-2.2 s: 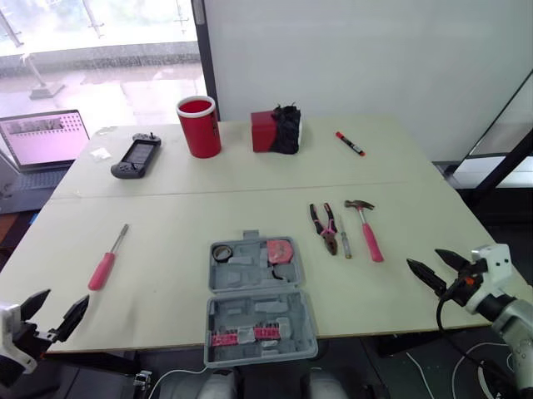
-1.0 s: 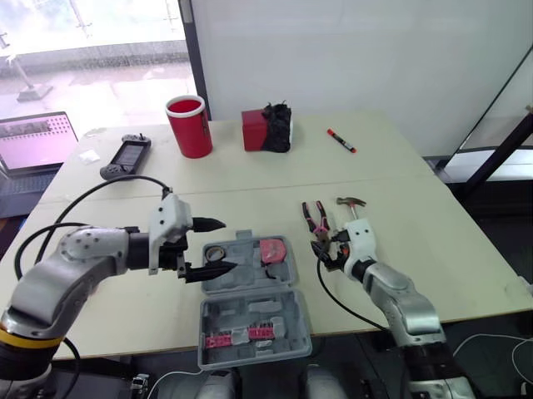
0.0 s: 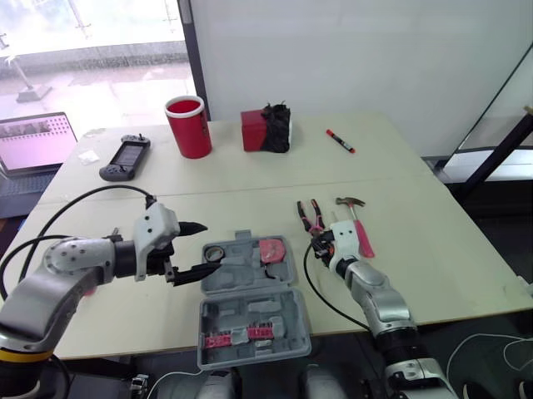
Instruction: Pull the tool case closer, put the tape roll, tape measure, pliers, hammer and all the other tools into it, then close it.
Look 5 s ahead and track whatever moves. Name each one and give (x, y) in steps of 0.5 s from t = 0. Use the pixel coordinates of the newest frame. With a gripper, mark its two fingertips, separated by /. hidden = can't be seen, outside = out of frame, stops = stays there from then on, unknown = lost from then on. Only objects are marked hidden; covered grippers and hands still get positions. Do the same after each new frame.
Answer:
pink and black pliers: (314, 225) (308, 239) (310, 239) (307, 237) (304, 236) (304, 236) (305, 236) (296, 212) (259, 198) (230, 263) (232, 271)
left gripper: (208, 228)/(222, 264) (209, 230)/(222, 266) (211, 233)/(222, 270) (217, 227)/(229, 264) (219, 226)/(232, 263) (219, 228)/(232, 264) (219, 227)/(232, 264) (199, 236)/(214, 271) (169, 244)/(187, 273) (139, 284)/(161, 312) (137, 294)/(160, 323)
right gripper: (322, 233)/(315, 236) (320, 249)/(304, 262) (321, 249)/(299, 256) (319, 247)/(307, 251) (323, 246)/(305, 253) (319, 247)/(300, 253) (322, 246)/(302, 253) (312, 219)/(300, 227) (277, 199)/(277, 206) (252, 256)/(251, 263) (253, 263)/(252, 270)

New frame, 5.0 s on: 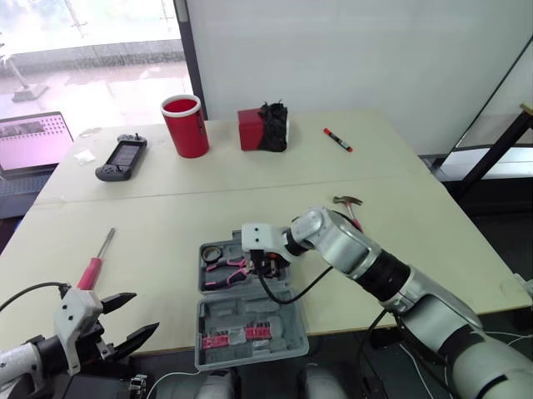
pink and black pliers: (232, 271) (228, 273) (230, 274) (231, 274) (232, 275) (233, 276) (233, 275) (238, 271) (243, 267) (244, 256) (239, 249)
grey tool case: (249, 303) (247, 303) (247, 303) (247, 303) (248, 303) (248, 303) (246, 302) (251, 297) (256, 292) (256, 279) (249, 270)
left gripper: (137, 294)/(160, 323) (139, 284)/(162, 312) (150, 277)/(170, 307) (161, 270)/(178, 301) (162, 268)/(178, 300) (158, 271)/(173, 301) (167, 277)/(174, 297) (187, 280)/(190, 295) (208, 283)/(206, 292) (216, 273)/(210, 279) (210, 265)/(204, 270)
right gripper: (253, 263)/(252, 270) (251, 265)/(250, 272) (247, 262)/(246, 268) (243, 259)/(242, 265) (245, 254)/(245, 260) (262, 255)/(261, 260) (306, 275)/(304, 278) (301, 274)/(299, 277) (297, 272)/(294, 276) (292, 264)/(289, 267) (285, 258)/(282, 260)

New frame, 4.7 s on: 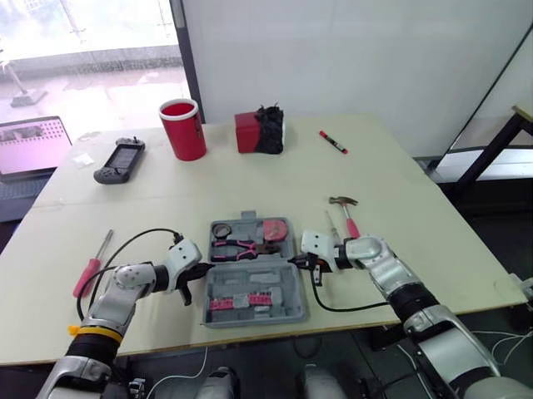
pink and black pliers: (243, 249) (236, 249) (228, 248) (231, 248) (234, 247) (237, 247) (238, 247) (236, 247) (241, 247) (248, 247) (249, 247)
grey tool case: (254, 271) (246, 270) (237, 269) (240, 269) (244, 268) (247, 268) (248, 268) (246, 268) (251, 268) (257, 268) (258, 268)
clear tester screwdriver: (335, 233) (332, 232) (329, 232) (331, 232) (334, 233) (337, 234) (337, 234) (336, 233) (343, 236) (350, 239) (351, 238)
left gripper: (215, 265)/(209, 271) (207, 264)/(201, 270) (199, 263)/(193, 269) (202, 263)/(196, 269) (205, 263)/(199, 268) (208, 262)/(202, 268) (210, 262)/(203, 268) (153, 260)/(161, 268) (86, 271)/(116, 290) (103, 258)/(129, 278) (156, 229)/(174, 255)
right gripper: (290, 259)/(287, 261) (281, 257)/(279, 259) (273, 255)/(271, 258) (275, 254)/(272, 257) (278, 253)/(276, 255) (282, 254)/(280, 256) (283, 254)/(281, 256) (324, 245)/(321, 253) (392, 240)/(371, 261) (415, 248)/(388, 263) (400, 248)/(373, 263)

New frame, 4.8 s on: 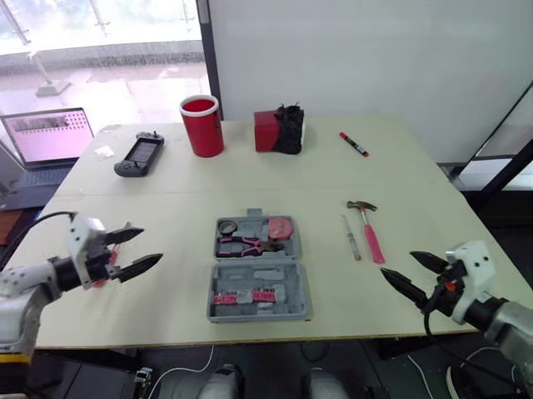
pink and black pliers: (249, 247) (248, 247) (248, 246) (247, 246) (247, 247) (247, 247) (245, 246) (243, 247) (242, 246) (240, 246) (238, 246)
grey tool case: (258, 268) (258, 268) (257, 268) (257, 268) (257, 268) (257, 268) (254, 268) (252, 268) (252, 268) (250, 268) (246, 268)
clear tester screwdriver: (351, 239) (351, 238) (350, 238) (346, 243) (338, 256) (329, 268) (312, 266) (307, 265) stops
left gripper: (144, 229)/(163, 254) (174, 228)/(191, 257) (204, 226)/(219, 259) (222, 225)/(236, 261) (222, 225)/(236, 261) (223, 226)/(236, 260) (221, 224)/(235, 258) (207, 233)/(224, 264) (198, 240)/(217, 270) (193, 243)/(213, 274) (193, 241)/(213, 272)
right gripper: (410, 252)/(381, 268) (385, 243)/(361, 255) (360, 233)/(342, 243) (342, 233)/(328, 240) (334, 245)/(324, 250) (326, 258)/(320, 261) (337, 234)/(322, 244) (324, 230)/(330, 259) (310, 239)/(325, 269) (303, 248)/(318, 270) (303, 254)/(312, 266)

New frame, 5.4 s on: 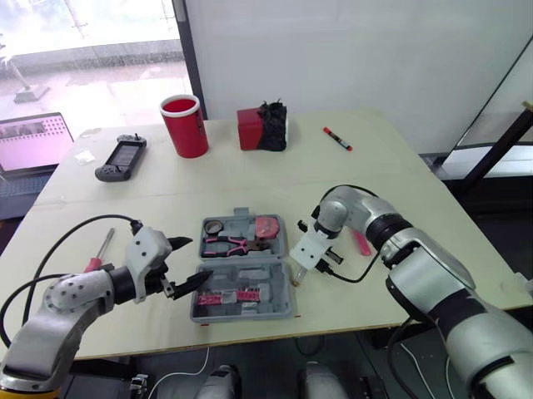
clear tester screwdriver: (305, 265) (328, 271) (330, 257) (333, 256) (332, 255) (334, 256) (335, 256) (330, 252) (304, 242) (268, 259) (244, 271)
left gripper: (193, 240)/(213, 271) (195, 242)/(215, 273) (200, 240)/(218, 272) (201, 238)/(219, 270) (197, 241)/(214, 274) (190, 250)/(205, 285) (191, 253)/(207, 289) (186, 252)/(203, 287) (163, 261)/(182, 292) (142, 279)/(166, 307) (136, 294)/(164, 320)
right gripper: (303, 259)/(308, 263) (328, 265)/(331, 270) (332, 258)/(329, 263) (336, 254)/(330, 260) (336, 251)/(324, 263) (332, 249)/(316, 267) (339, 250)/(328, 270) (331, 250)/(329, 255) (304, 240)/(303, 245) (268, 255)/(268, 261) (248, 268)/(248, 274)

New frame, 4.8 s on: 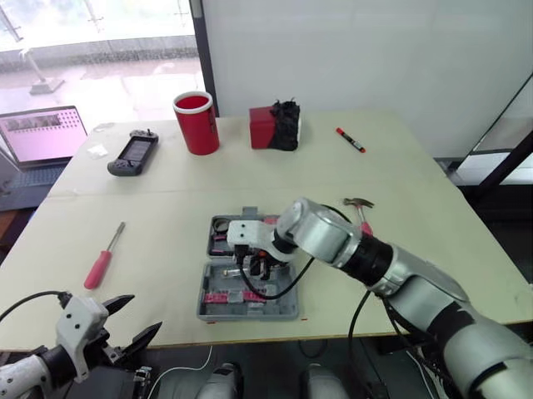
clear tester screwdriver: (249, 271) (239, 271) (234, 269) (231, 268) (230, 268) (229, 269) (230, 269) (231, 269) (233, 269) (239, 268) (233, 269)
left gripper: (135, 296)/(162, 322) (138, 291)/(166, 318) (141, 290)/(169, 316) (144, 288)/(172, 313) (148, 284)/(173, 310) (149, 282)/(173, 309) (132, 284)/(158, 308) (86, 293)/(119, 307) (40, 301)/(81, 306) (125, 251)/(151, 272) (216, 199)/(228, 231)
right gripper: (252, 268)/(252, 274) (241, 267)/(241, 274) (235, 264)/(235, 271) (232, 258)/(231, 263) (226, 258)/(225, 263) (228, 259)/(227, 263) (258, 261)/(252, 266) (331, 258)/(314, 264) (405, 255)/(377, 261) (421, 234)/(388, 240) (416, 239)/(382, 243)

